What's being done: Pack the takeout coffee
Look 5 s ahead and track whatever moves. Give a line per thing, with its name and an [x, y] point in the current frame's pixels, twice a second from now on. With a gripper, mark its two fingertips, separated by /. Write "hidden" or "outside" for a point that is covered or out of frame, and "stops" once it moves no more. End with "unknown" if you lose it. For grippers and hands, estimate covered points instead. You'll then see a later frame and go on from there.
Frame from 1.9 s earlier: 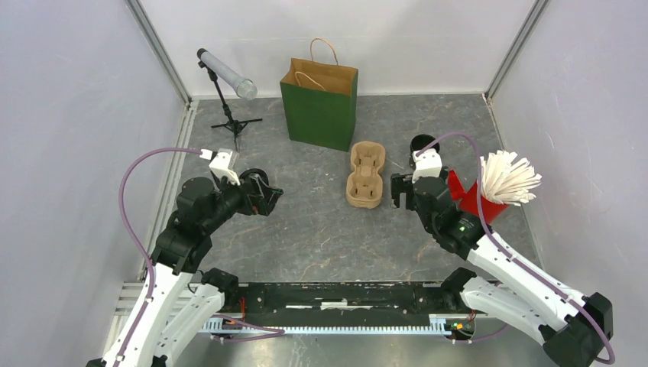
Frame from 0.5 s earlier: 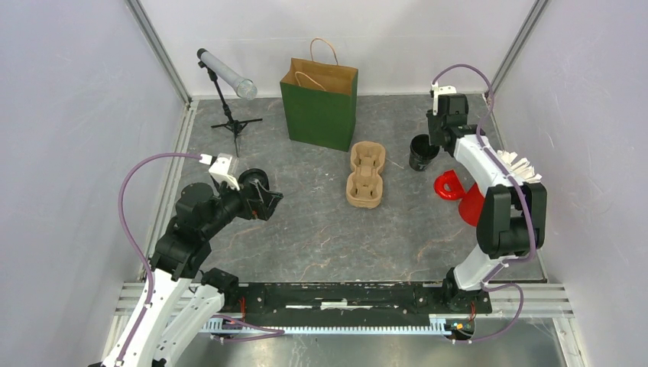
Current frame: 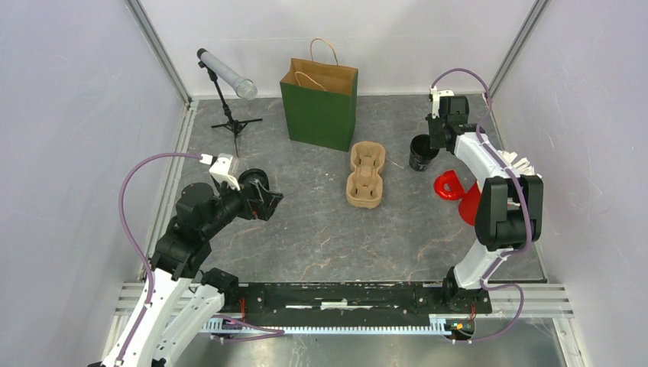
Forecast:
black coffee cup: [423, 151] [423, 151] [423, 151] [422, 149] [422, 148] [421, 147] [424, 142] [423, 136] [426, 119] [384, 132] [358, 188]
robot's right gripper: [436, 141]/[441, 141] [436, 141]/[440, 141] [438, 140]/[442, 140] [439, 141]/[440, 141] [438, 140]/[439, 140] [438, 139]/[438, 139] [439, 132]/[439, 132] [439, 129]/[439, 129] [445, 113]/[445, 113] [407, 119]/[407, 119] [342, 219]/[342, 219]

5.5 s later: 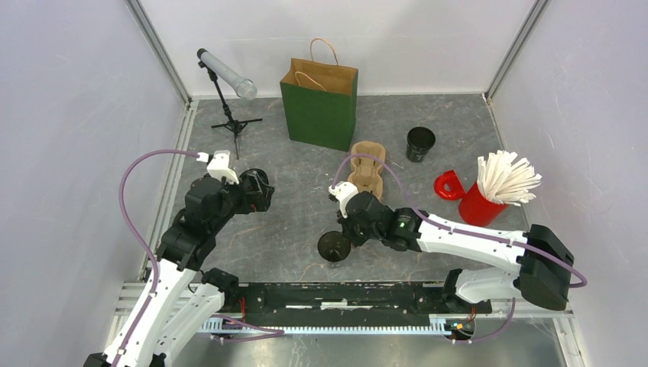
robot's left gripper: [244, 188]/[271, 187] [239, 194]/[266, 189] [215, 191]/[233, 180] [222, 184]/[233, 177] [232, 182]/[239, 177] [234, 182]/[239, 178] [235, 182]/[239, 179] [237, 182]/[240, 180] stops
robot's right gripper: [343, 233]/[343, 233] [336, 230]/[343, 223] [339, 227]/[358, 202] stops

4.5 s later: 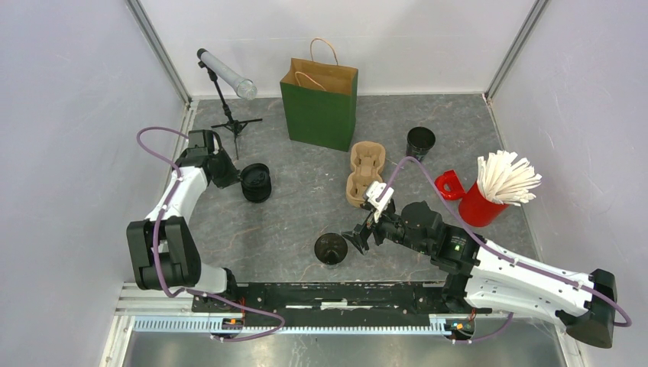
black cup lid: [255, 176] [255, 179] [255, 179] [255, 179] [255, 179] [255, 179] [257, 177] [266, 171] [299, 193] [309, 200] [311, 205]
robot's left gripper: [240, 179]/[240, 179] [240, 179]/[240, 179] [236, 172]/[238, 171] [258, 172]/[263, 171] [267, 176]/[272, 175] [270, 176]/[270, 176] [270, 169]/[270, 169] [278, 166]/[278, 166] [301, 189]/[301, 189] [307, 196]/[307, 196] [308, 202]/[308, 202]
robot's right gripper: [342, 232]/[359, 206] [341, 233]/[358, 207] [341, 234]/[358, 207] [341, 234]/[357, 207] [341, 234]/[357, 207] [341, 234]/[357, 207] [341, 233]/[358, 206] [342, 234]/[359, 207] [339, 235]/[353, 204] [326, 230]/[336, 200] [314, 225]/[323, 196]

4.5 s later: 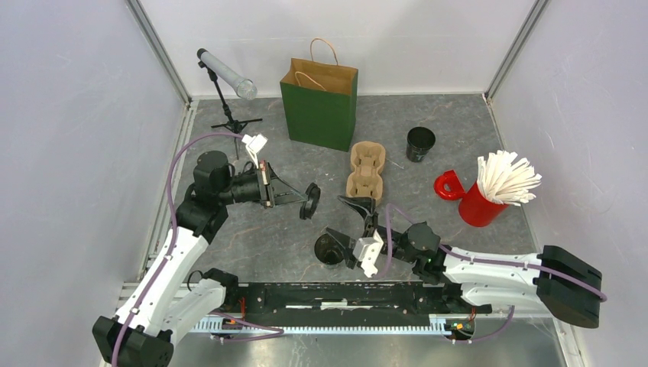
black cup lid: [310, 201] [311, 205] [312, 210] [311, 213] [319, 210] [329, 219] [335, 234] hidden hidden hidden hidden
robot's left gripper: [307, 197]/[307, 197] [308, 203]/[308, 203] [310, 205]/[310, 205] [309, 209]/[309, 209] [300, 199]/[310, 200] [282, 199]/[301, 199] [289, 217]/[304, 215] [293, 224]/[306, 220] [297, 231]/[308, 224] stops
robot's right gripper: [325, 230]/[335, 200] [314, 225]/[323, 195] [311, 226]/[318, 198] [311, 229]/[314, 204] [318, 227]/[325, 200] [325, 225]/[336, 198] [339, 242]/[351, 218] [330, 258]/[341, 233] [329, 259]/[338, 234] [329, 260]/[338, 234] [327, 254]/[337, 228]

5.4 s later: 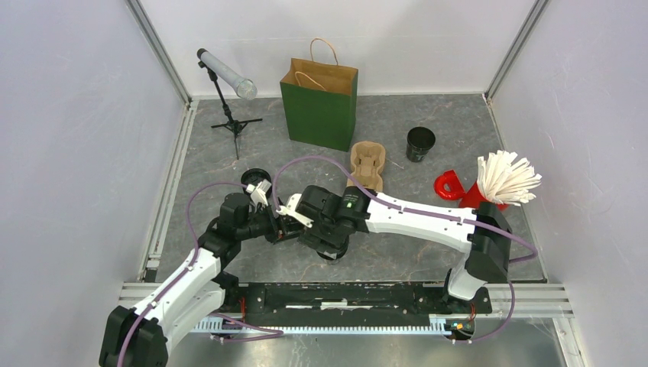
robot's left gripper: [300, 233]/[310, 226] [300, 232]/[310, 226] [301, 233]/[310, 226] [301, 233]/[310, 227] [301, 234]/[310, 227] [304, 235]/[314, 228] [310, 243]/[322, 237] [312, 241]/[323, 237] stops
robot's right gripper: [328, 250]/[337, 225] [326, 253]/[335, 226] [327, 252]/[336, 226] [327, 254]/[336, 227] [326, 254]/[335, 227] [330, 241]/[345, 219] [335, 240]/[350, 225] [334, 240]/[348, 226] [335, 243]/[344, 233] stops

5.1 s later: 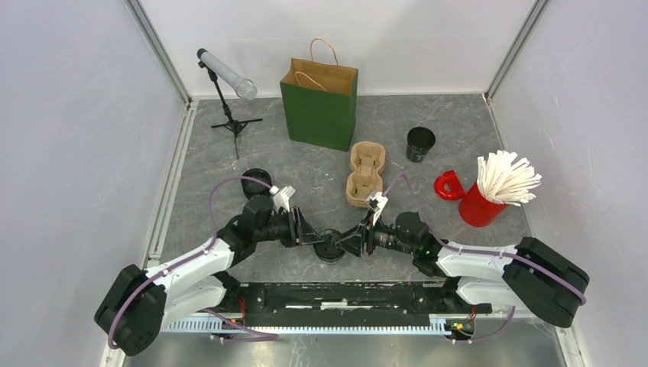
robot's right gripper: [337, 245]/[343, 237] [337, 245]/[343, 235] [332, 243]/[337, 233] [329, 242]/[336, 229] [335, 250]/[347, 239] [333, 252]/[343, 245] [332, 252]/[342, 248] stops

